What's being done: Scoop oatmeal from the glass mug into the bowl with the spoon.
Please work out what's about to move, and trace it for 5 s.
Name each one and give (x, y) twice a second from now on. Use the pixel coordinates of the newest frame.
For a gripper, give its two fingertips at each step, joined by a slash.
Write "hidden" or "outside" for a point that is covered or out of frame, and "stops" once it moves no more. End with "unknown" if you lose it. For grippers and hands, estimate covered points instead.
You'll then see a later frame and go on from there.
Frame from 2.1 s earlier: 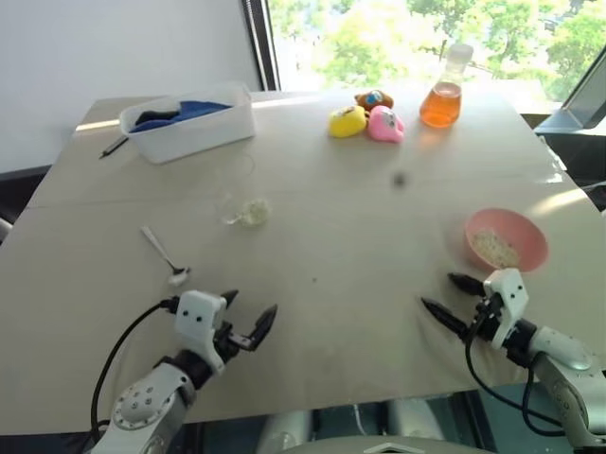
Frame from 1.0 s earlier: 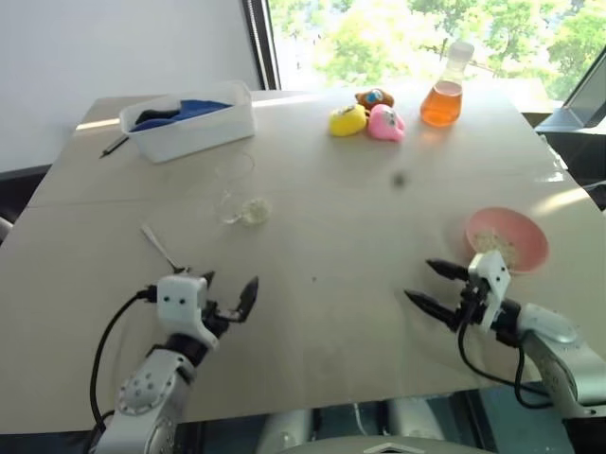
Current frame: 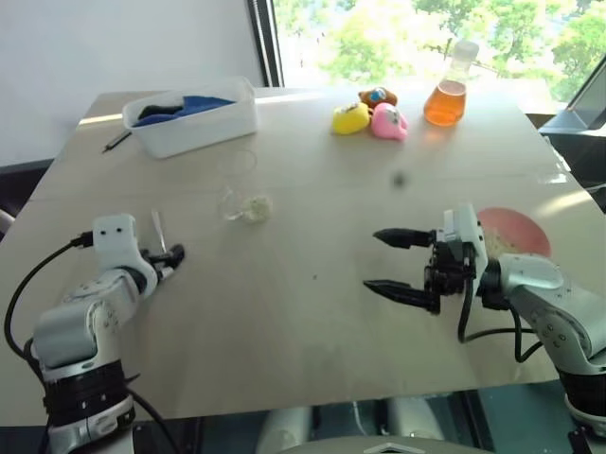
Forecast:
metal spoon: (163, 247) (161, 248) (163, 259) (207, 271) (264, 276) (320, 281) (320, 281) (320, 279) (321, 275) (326, 258) (347, 191)
left gripper: (150, 253)/(181, 248) (166, 247)/(177, 243) (160, 256)/(168, 255) (209, 268)/(216, 267) (264, 273)/(271, 275) (319, 279)/(326, 283) (318, 278)/(325, 281) (276, 248)/(299, 257) (201, 199)/(248, 214) (176, 189)/(223, 199) (183, 188)/(225, 196)
right gripper: (363, 282)/(373, 235) (362, 279)/(374, 232) (363, 276)/(376, 230) (351, 266)/(365, 231) (336, 253)/(350, 233) (322, 240)/(336, 236) (325, 242)/(333, 239) (329, 240)/(333, 238) (331, 236)/(336, 234) (338, 220)/(343, 218) (365, 158)/(369, 155)

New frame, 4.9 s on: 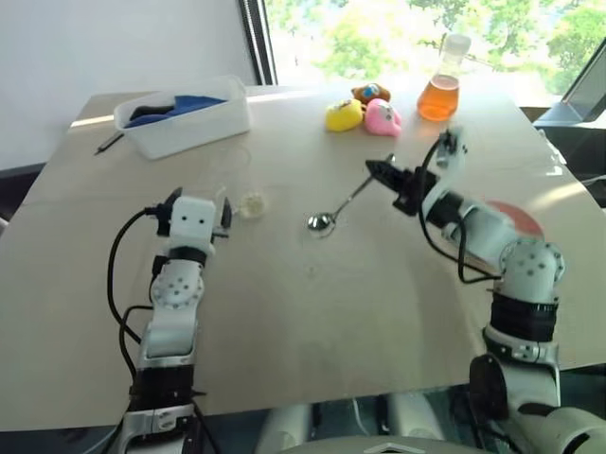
metal spoon: (347, 195) (343, 176) (344, 176) (339, 146) (325, 111) (328, 126) (328, 175) (329, 185) (341, 177) (362, 165) (383, 153)
clear glass mug: (241, 188) (241, 188) (237, 188) (248, 187) (252, 187) (300, 185) (315, 188) (318, 193) (325, 194) (332, 191) (339, 188)
left gripper: (181, 187)/(226, 197) (192, 189)/(220, 193) (201, 189)/(214, 192) (211, 180)/(218, 182) (215, 179)/(223, 181) (272, 172)/(278, 175) (293, 166)/(298, 170) (300, 164)/(306, 169) (304, 165)/(310, 170) (311, 162)/(316, 169) (318, 160)/(323, 167)
right gripper: (365, 163)/(370, 160) (362, 137)/(366, 134) (362, 137)/(367, 134) (359, 105)/(364, 102) (345, 63)/(350, 61) (336, 83)/(342, 80) (319, 145)/(326, 142) (329, 154)/(334, 151) (350, 138)/(356, 135) (378, 130)/(384, 127) (406, 123)/(412, 120)

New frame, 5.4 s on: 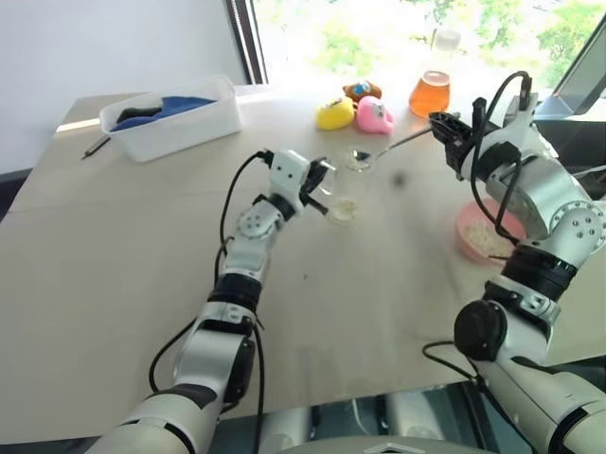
metal spoon: (401, 143) (412, 140) (432, 135) (484, 152) (534, 168) (558, 196) (553, 196) (534, 193) (500, 147) (438, 149) (373, 183)
clear glass mug: (345, 186) (352, 183) (360, 181) (366, 183) (372, 184) (382, 191) (384, 194) (382, 196) (381, 198) (367, 201) (349, 204)
left gripper: (324, 158)/(329, 166) (329, 156)/(333, 164) (334, 153)/(339, 161) (341, 155)/(345, 162) (348, 156)/(353, 164) (359, 160)/(363, 168) (362, 162)/(366, 169) (360, 164)/(365, 172) (359, 166)/(364, 174) (347, 167)/(352, 175) (328, 173)/(332, 181)
right gripper: (429, 116)/(435, 113) (445, 116)/(451, 113) (468, 115)/(473, 112) (524, 138)/(529, 132) (580, 160)/(584, 151) outside (579, 162)/(583, 153) (551, 153)/(556, 149) (544, 114)/(550, 110) (468, 117)/(474, 113) (386, 126)/(392, 122)

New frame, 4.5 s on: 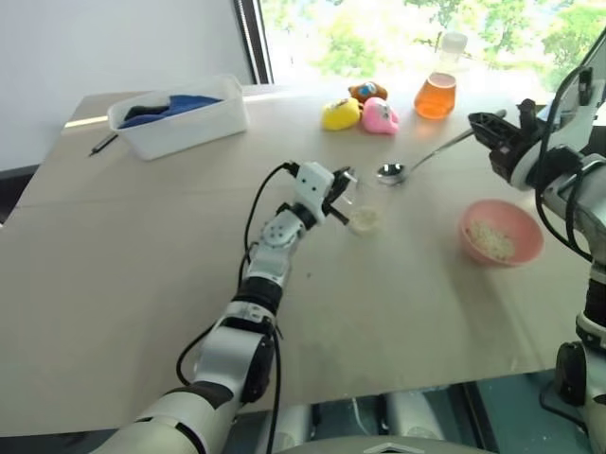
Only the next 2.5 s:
metal spoon: (438, 149) (373, 183) (333, 194) (329, 194) (330, 194) (336, 193)
clear glass mug: (367, 201) (349, 204) (323, 203) (321, 202) (322, 202) (328, 201)
left gripper: (347, 167)/(352, 175) (328, 173)/(332, 181) (295, 175)/(307, 192) (277, 183)/(302, 201) (260, 226)/(287, 244) (238, 292)/(269, 309)
right gripper: (468, 117)/(474, 113) (386, 126)/(392, 122) (393, 103)/(400, 99) (398, 109)/(411, 104) (413, 196)/(441, 185) (399, 289)/(424, 263)

